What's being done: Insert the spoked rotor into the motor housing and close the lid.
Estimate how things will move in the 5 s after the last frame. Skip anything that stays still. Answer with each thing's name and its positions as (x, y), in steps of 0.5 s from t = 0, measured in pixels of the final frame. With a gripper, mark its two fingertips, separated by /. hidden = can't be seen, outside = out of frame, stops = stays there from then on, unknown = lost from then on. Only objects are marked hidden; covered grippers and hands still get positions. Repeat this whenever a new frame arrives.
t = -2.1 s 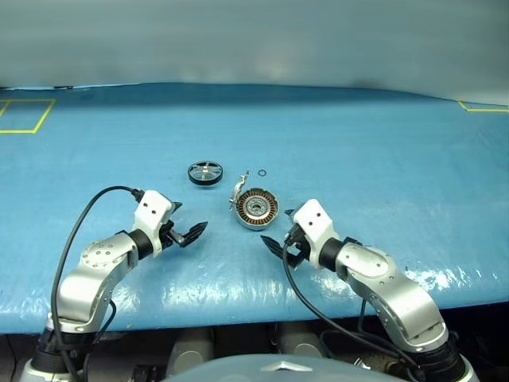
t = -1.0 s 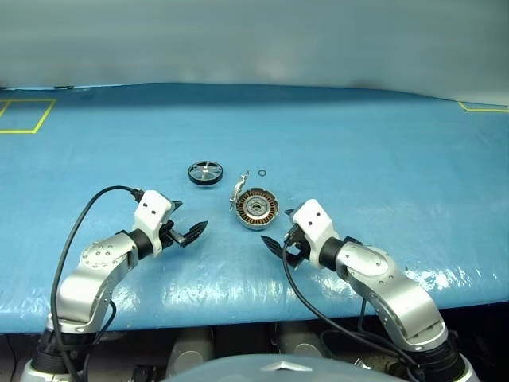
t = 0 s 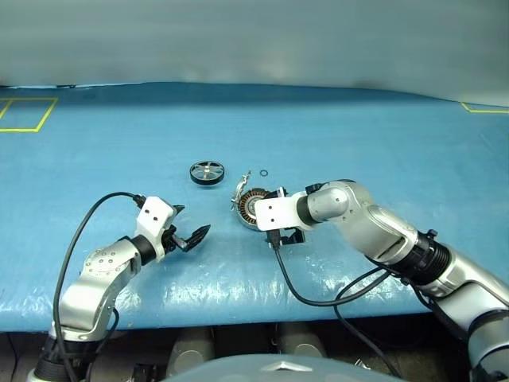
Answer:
motor housing with lid: (256, 205) (255, 205) (254, 205) (254, 205) (254, 204) (250, 204) (243, 204) (223, 211) (217, 214) stops
left gripper: (185, 207)/(211, 225) (196, 215)/(219, 240) (206, 223)/(226, 254) (204, 225)/(225, 255) stops
right gripper: (262, 200)/(265, 240) (259, 198)/(262, 239) (256, 197)/(258, 239) (257, 198)/(256, 241) (258, 198)/(257, 239) (254, 196)/(251, 233) (247, 196)/(242, 229) (228, 202)/(219, 238) (220, 204)/(206, 241) (229, 201)/(212, 232) (260, 181)/(249, 196)

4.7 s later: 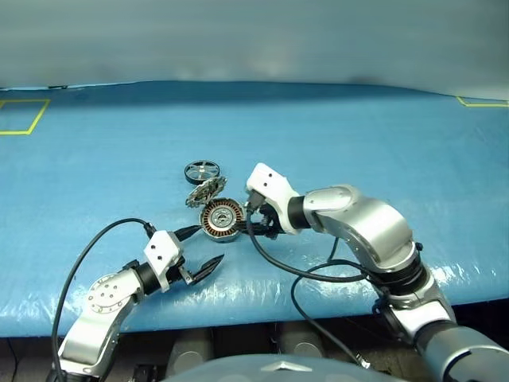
small black ring: hidden (259, 171) (259, 171) (258, 172) (259, 173) (276, 198) (258, 201) (229, 206) (222, 214) stops
left gripper: (202, 227)/(224, 255) (202, 227)/(224, 255) (203, 224)/(226, 253) (201, 225)/(225, 253) (200, 226)/(224, 254) (198, 224)/(223, 251) (196, 222)/(222, 248) stops
right gripper: (245, 205)/(233, 227) (270, 166)/(259, 176) (266, 166)/(254, 175) (262, 171)/(255, 174) (262, 174)/(259, 176) (280, 199)/(278, 201) (262, 200)/(260, 203) (233, 205)/(231, 208) (225, 214)/(223, 216) (226, 214)/(223, 216) (229, 210)/(218, 220)

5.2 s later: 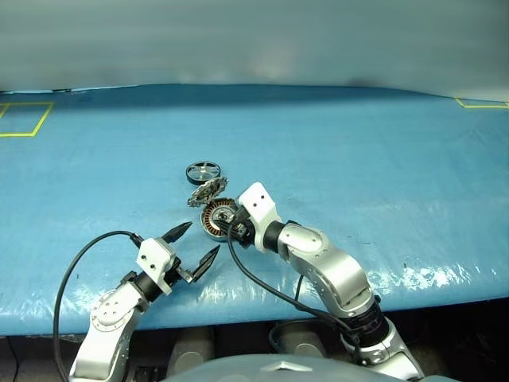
left gripper: (192, 222)/(220, 245) (194, 222)/(222, 245) (194, 223)/(221, 246) (194, 223)/(221, 247) (194, 224)/(221, 247) (189, 221)/(217, 244) (167, 204)/(194, 224) (144, 187)/(172, 205) (165, 161)/(185, 180) (186, 151)/(199, 171) (192, 146)/(200, 171)
right gripper: (231, 208)/(215, 222) (230, 214)/(227, 216) (225, 213)/(223, 216) (223, 213)/(221, 216) (223, 215)/(221, 217) (225, 217)/(223, 220) (235, 221)/(233, 224) (245, 225)/(242, 228) (254, 219)/(251, 221) (255, 222)/(253, 224) (258, 223)/(255, 225)

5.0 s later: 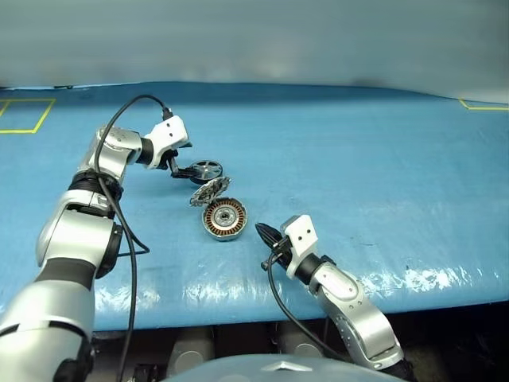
spoked rotor: (205, 173) (204, 173) (202, 173) (203, 173) (203, 172) (203, 172) (203, 170) (201, 168) (184, 164) (178, 184) (181, 210)
left gripper: (192, 146)/(200, 171) (190, 153)/(199, 177) (189, 157)/(199, 182) (187, 162)/(198, 185) (191, 168)/(198, 180) (192, 170)/(203, 182) (196, 170)/(206, 178) (198, 169)/(204, 174) (180, 169)/(185, 172) (172, 188)/(176, 191) (175, 211)/(178, 215)

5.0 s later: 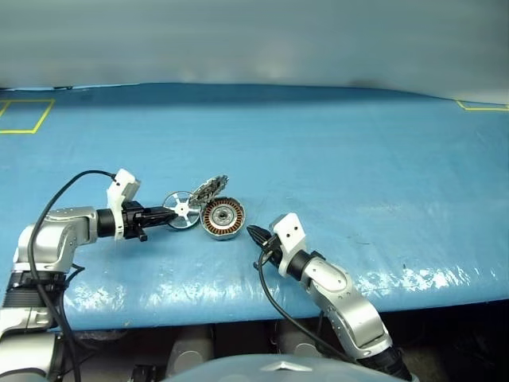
spoked rotor: (181, 210) (180, 208) (180, 209) (180, 209) (180, 209) (182, 207) (179, 204) (178, 217) (177, 233) (192, 237) (216, 221)
left gripper: (175, 211)/(178, 215) (169, 205)/(181, 220) (164, 193)/(177, 209) (166, 196)/(181, 214) (168, 199)/(184, 217) (172, 201)/(188, 217) (173, 202)/(181, 210) (171, 214)/(178, 224) (168, 229)/(175, 241) (184, 231)/(189, 246) (209, 214)/(214, 230)
right gripper: (249, 225)/(247, 228) (251, 227)/(248, 228) (251, 227)/(248, 229) (252, 227)/(250, 230) (254, 228)/(251, 229) (254, 228)/(251, 229) (254, 228)/(251, 229) (256, 228)/(254, 229) (259, 228)/(257, 230) (256, 229)/(254, 231) (253, 235)/(250, 237)

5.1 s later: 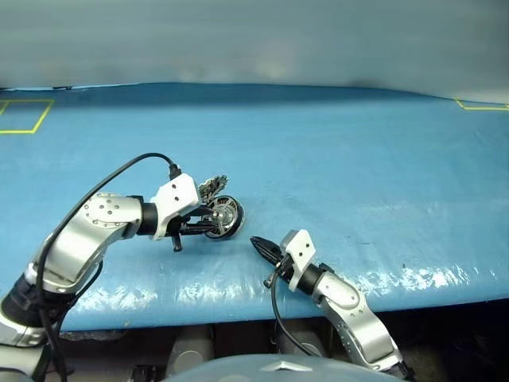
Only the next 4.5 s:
left gripper: (214, 211)/(219, 227) (220, 204)/(223, 217) (216, 206)/(220, 219) (214, 206)/(217, 221) (216, 204)/(223, 226) (223, 205)/(230, 226) (234, 213)/(236, 219) (221, 227)/(223, 230) (193, 223)/(196, 225) (185, 229)/(188, 231)
right gripper: (252, 236)/(250, 239) (254, 235)/(251, 238) (254, 235)/(251, 237) (254, 235)/(251, 237) (254, 234)/(252, 236) (255, 233)/(253, 235) (260, 228)/(258, 230) (258, 210)/(256, 212) (241, 204)/(239, 206) (220, 205)/(218, 207)

